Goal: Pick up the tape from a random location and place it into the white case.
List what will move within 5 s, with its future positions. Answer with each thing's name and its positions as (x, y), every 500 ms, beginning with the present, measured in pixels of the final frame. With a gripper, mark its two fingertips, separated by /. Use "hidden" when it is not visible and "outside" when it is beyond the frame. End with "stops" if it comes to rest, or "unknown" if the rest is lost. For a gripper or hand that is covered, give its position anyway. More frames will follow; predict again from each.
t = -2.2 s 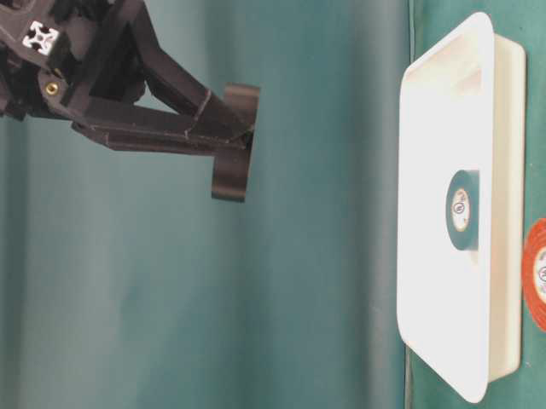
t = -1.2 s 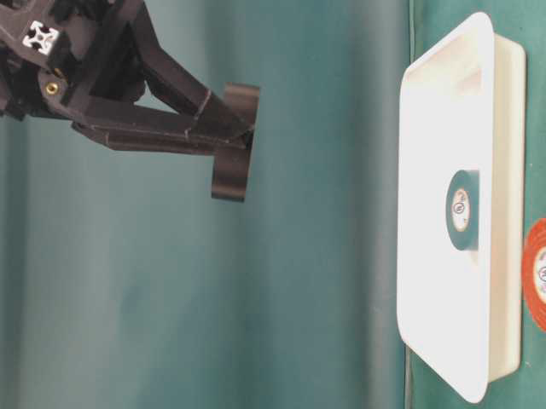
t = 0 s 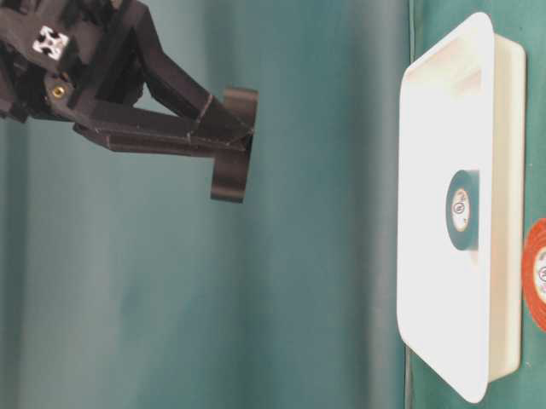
black tape roll: (234, 145) (247, 146) (252, 130) (253, 129) (255, 128) (277, 126) (314, 124) (364, 121) (446, 117) (454, 116) (468, 113)
right gripper: (253, 132)/(247, 146) (263, 145)/(258, 153) (264, 135)/(260, 140) (266, 134)/(262, 139) (267, 132)/(263, 138) (291, 131)/(287, 135) (330, 129)/(326, 132) (384, 125)/(379, 128) (470, 119)/(462, 122) (476, 119)/(467, 121) (473, 119)/(461, 121)

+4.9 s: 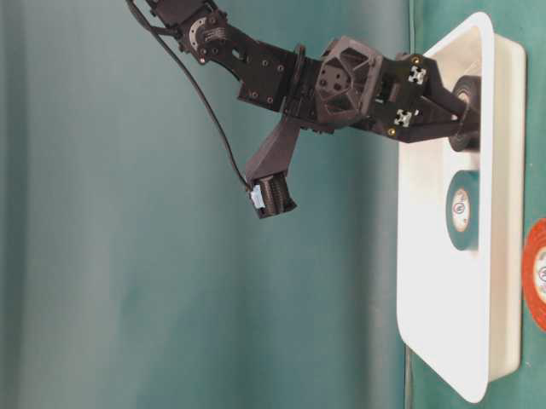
right gripper: (479, 120)/(467, 122) (433, 114)/(423, 117) (383, 107)/(376, 113) (365, 106)/(358, 114) (366, 107)/(352, 118) (345, 101)/(318, 114) outside outside outside outside outside

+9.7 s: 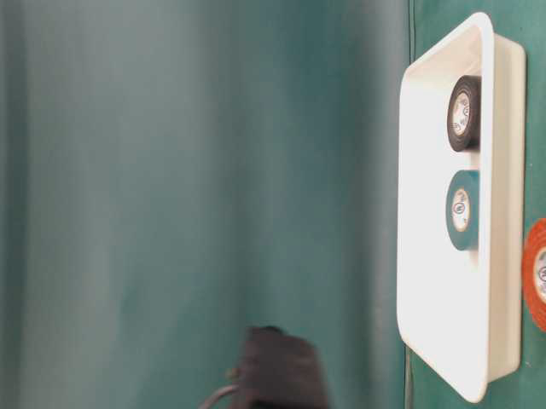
blue tape roll: hidden hidden hidden hidden hidden (496, 405) (298, 402) (201, 404) stops

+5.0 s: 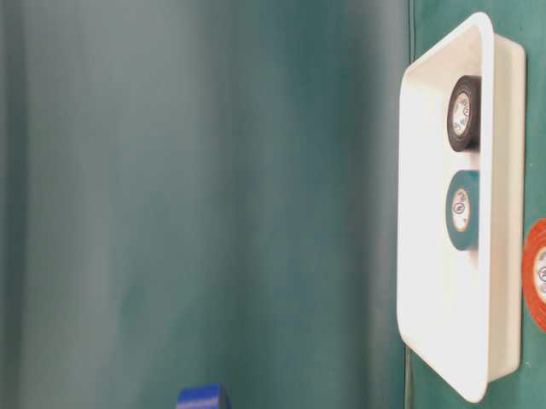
blue tape roll: (204, 402) (208, 397) (222, 387) (230, 389) (243, 368) (251, 316) (248, 290) (248, 292) (248, 292) (250, 293) (313, 292)
left gripper: outside outside (240, 404)/(237, 395) (245, 396)/(242, 388) (255, 364)/(252, 357) (263, 305)/(260, 298) (259, 278)/(256, 271) (260, 279)/(257, 272) (260, 280)/(258, 273) (262, 282)/(259, 274) (329, 281)/(325, 274)

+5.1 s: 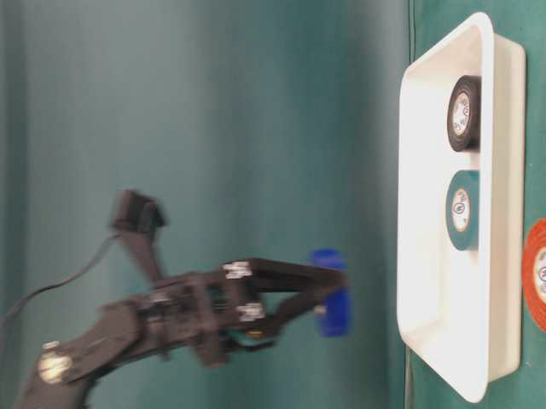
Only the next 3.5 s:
blue tape roll: (330, 292) (417, 291) (450, 295) (462, 295) stops
left gripper: (347, 280)/(343, 274) (440, 281)/(434, 275) (473, 283)/(465, 278) (478, 280)/(468, 275) (481, 283)/(471, 279) (432, 290)/(425, 284) (381, 295)/(376, 288) (399, 299)/(393, 291)

